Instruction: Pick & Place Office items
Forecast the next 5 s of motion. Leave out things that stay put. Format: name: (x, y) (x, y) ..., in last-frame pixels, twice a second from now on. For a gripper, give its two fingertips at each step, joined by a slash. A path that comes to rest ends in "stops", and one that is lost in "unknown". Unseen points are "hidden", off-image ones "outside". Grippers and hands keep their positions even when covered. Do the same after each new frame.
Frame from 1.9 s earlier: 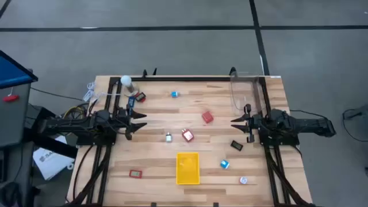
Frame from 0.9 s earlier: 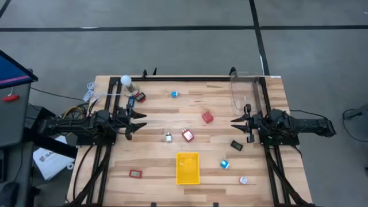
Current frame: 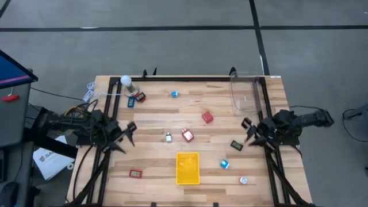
robot's left gripper: (135, 147)/(127, 154) (131, 141)/(126, 151) (143, 116)/(143, 126) (154, 124)/(155, 134) (155, 127)/(157, 138) (156, 143)/(154, 156) (156, 155)/(150, 169) (156, 155)/(150, 169) (157, 155)/(150, 169) (158, 147)/(154, 161) (158, 123)/(161, 136)
robot's right gripper: (248, 147)/(245, 145) (255, 151)/(253, 147) (239, 144)/(238, 140) (233, 120)/(234, 116) (227, 140)/(229, 137) (233, 145)/(238, 139) (234, 150)/(242, 140) (234, 152)/(241, 143) (235, 150)/(238, 145) (224, 156)/(227, 151) (199, 174)/(201, 169)

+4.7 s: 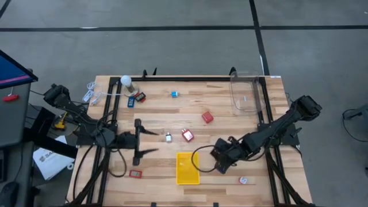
robot's left gripper: (159, 134)/(159, 148) (158, 121)/(161, 133) (157, 121)/(160, 133) (157, 121)/(160, 133) (157, 121)/(160, 133) (157, 121)/(160, 133) (158, 124)/(160, 136) (153, 152)/(149, 164) (139, 158)/(138, 170) (134, 165)/(134, 178) (132, 163)/(132, 178)
robot's right gripper: (215, 160)/(217, 156) (192, 179)/(193, 174) (187, 171)/(188, 164) (188, 167)/(189, 161) (188, 167)/(189, 161) (189, 167)/(190, 159) (187, 165)/(188, 157) (191, 165)/(192, 155) (200, 161)/(203, 151) (205, 167)/(207, 156) (209, 167)/(211, 157)

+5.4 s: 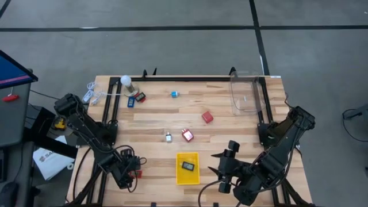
red digital timer: (136, 174) (136, 174) (136, 173) (146, 173) (170, 173) (181, 159) (190, 167) (189, 168) (189, 168) stops
robot's left gripper: (134, 166)/(134, 178) (136, 168)/(135, 179) (136, 169)/(136, 176) (145, 174)/(144, 180) (173, 171)/(171, 177) (183, 157)/(181, 164) (192, 164)/(190, 171) (191, 165)/(189, 171) (191, 168)/(189, 174) stops
robot's right gripper: (209, 167)/(211, 156) (210, 168)/(213, 158) (210, 169)/(213, 158) (210, 169)/(213, 158) (214, 168)/(217, 158) (217, 167)/(220, 157) (219, 167)/(222, 157) (222, 169)/(225, 159) stops

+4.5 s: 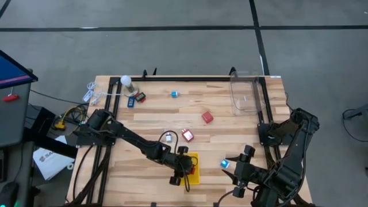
robot's left gripper: (190, 168)/(189, 174) (191, 167)/(189, 175) (186, 153)/(185, 162) (150, 133)/(154, 140) (163, 107)/(166, 114) (139, 102)/(144, 109) (139, 97)/(145, 105) (141, 97)/(146, 106) (141, 95)/(147, 102) (142, 93)/(146, 102) (144, 92)/(150, 100)

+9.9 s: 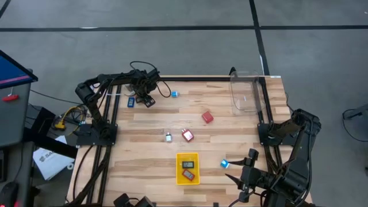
black digital timer: (140, 97) hidden hidden hidden hidden hidden hidden hidden hidden (178, 141) (183, 158)
robot's left gripper: (141, 96)/(145, 101) (143, 97)/(145, 100) (149, 100)/(150, 101) (147, 100)/(149, 107) (151, 103)/(148, 112) (150, 103)/(146, 112) (153, 104)/(149, 112) (152, 109)/(151, 113) (168, 120)/(166, 125) (181, 141)/(179, 146) (187, 160)/(184, 166)

